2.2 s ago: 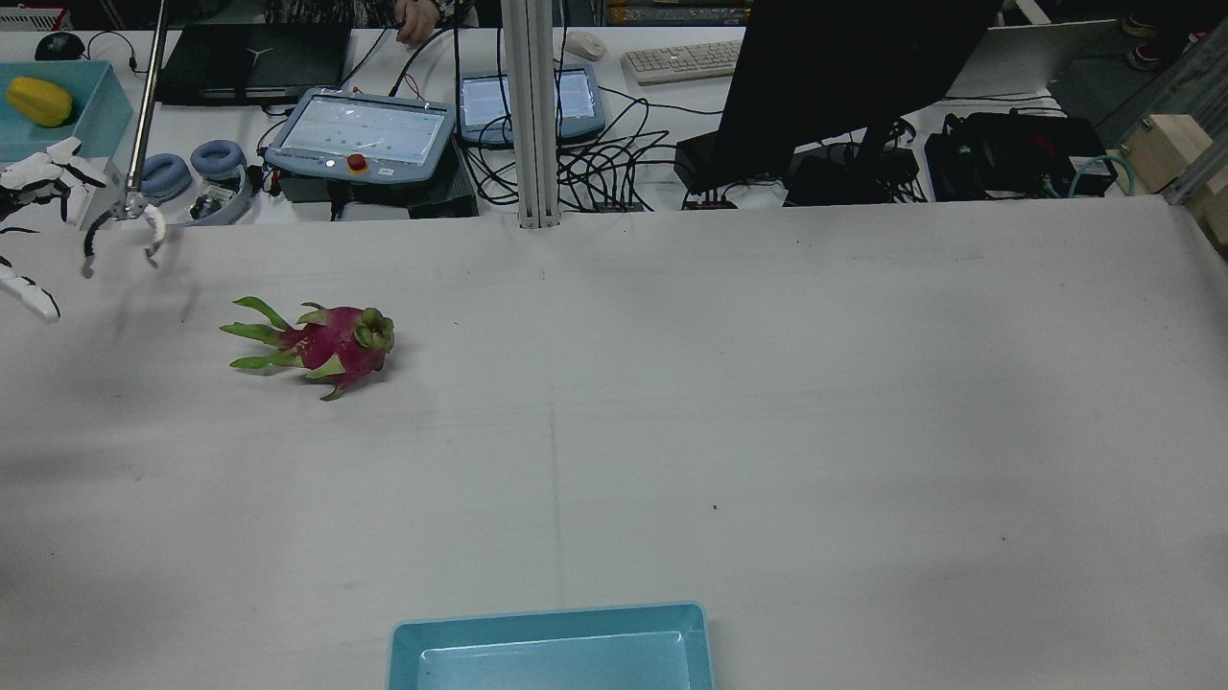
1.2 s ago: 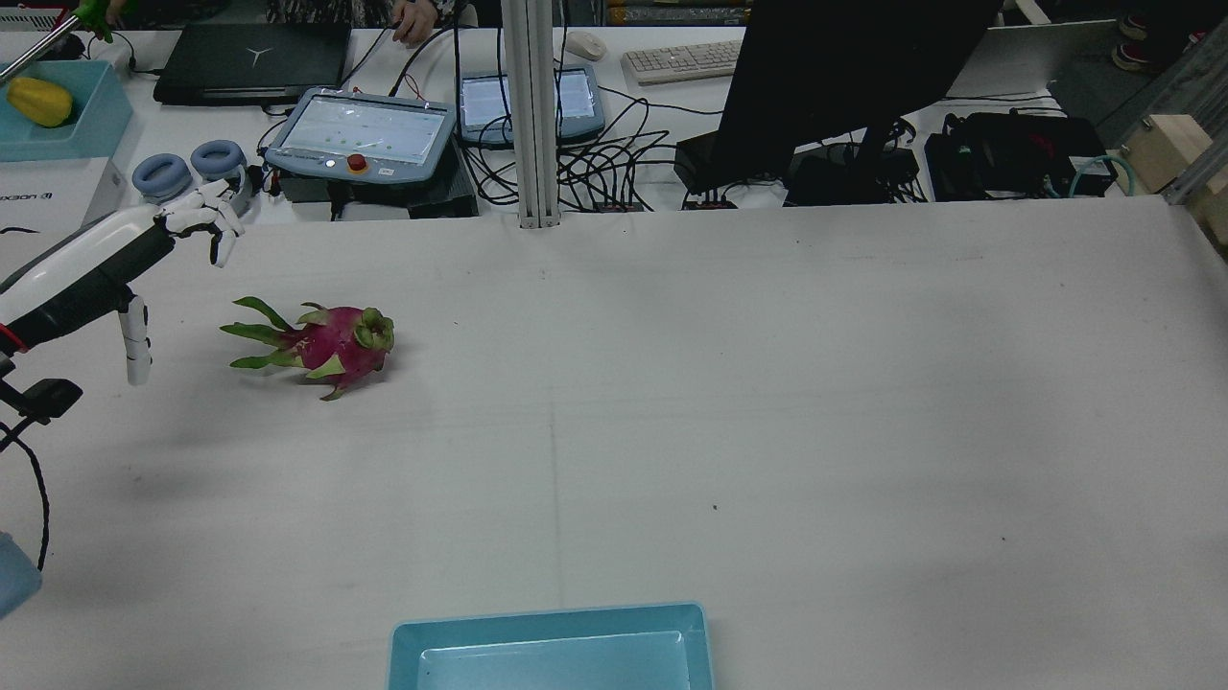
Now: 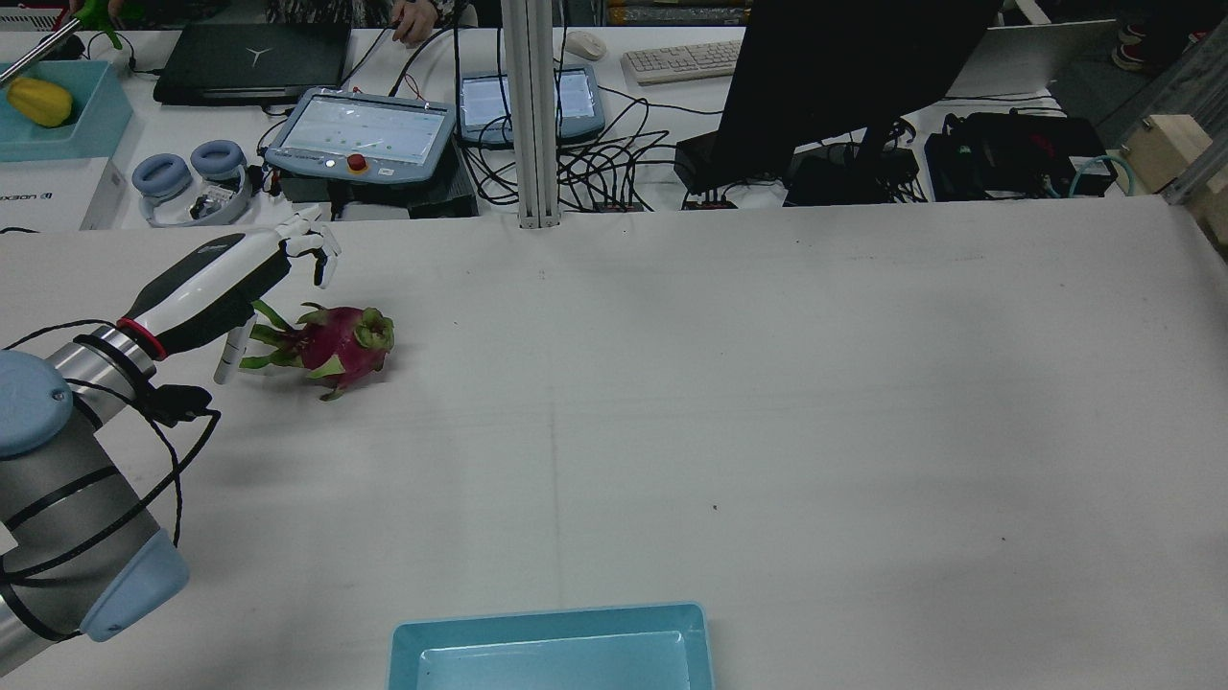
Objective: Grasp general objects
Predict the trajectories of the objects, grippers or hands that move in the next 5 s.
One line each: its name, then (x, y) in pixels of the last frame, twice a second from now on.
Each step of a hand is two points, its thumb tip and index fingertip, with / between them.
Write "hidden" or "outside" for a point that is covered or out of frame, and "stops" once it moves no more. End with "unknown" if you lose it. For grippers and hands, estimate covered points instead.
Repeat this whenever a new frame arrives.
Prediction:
pink dragon fruit: (330, 343) (333, 345) (338, 346) (342, 347) (345, 348) (347, 351) (350, 354) (351, 358) (354, 360) (364, 359) (422, 369)
white five-fingered robot hand: (219, 381)/(324, 286) (256, 407)/(357, 318) (267, 411)/(367, 320) (275, 412)/(375, 318) (280, 414)/(379, 320) (282, 416)/(380, 322) (287, 414)/(384, 322) (291, 410)/(403, 323) (292, 405)/(420, 326) (298, 399)/(419, 329) (341, 402)/(483, 341)

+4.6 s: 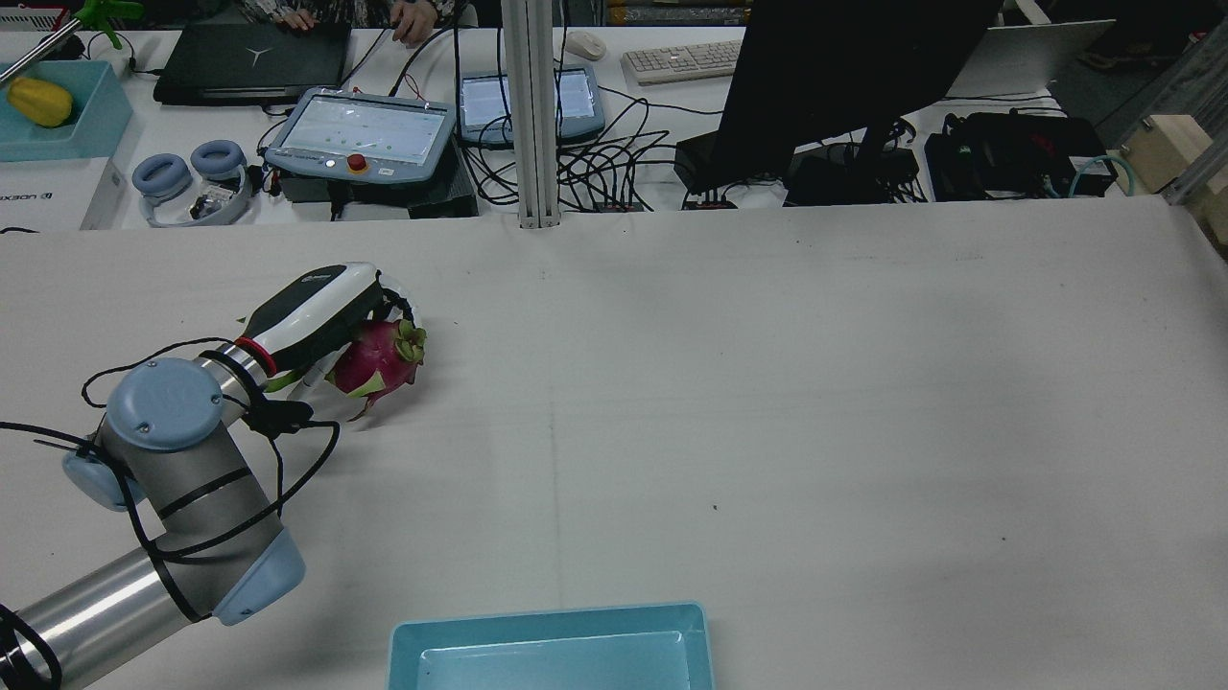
pink dragon fruit: (366, 358) (444, 374) (511, 452) (576, 591) (597, 661) (589, 667) (590, 666) (588, 675) hidden hidden hidden
white five-fingered robot hand: (299, 397)/(418, 330) (357, 404)/(508, 345) (397, 459)/(592, 441) (450, 566)/(670, 595) (469, 625)/(694, 680) (462, 631)/(685, 688) (465, 633)/(670, 665) (463, 640)/(644, 648) (482, 657)/(645, 653) (508, 676)/(656, 662) (500, 683)/(638, 650)

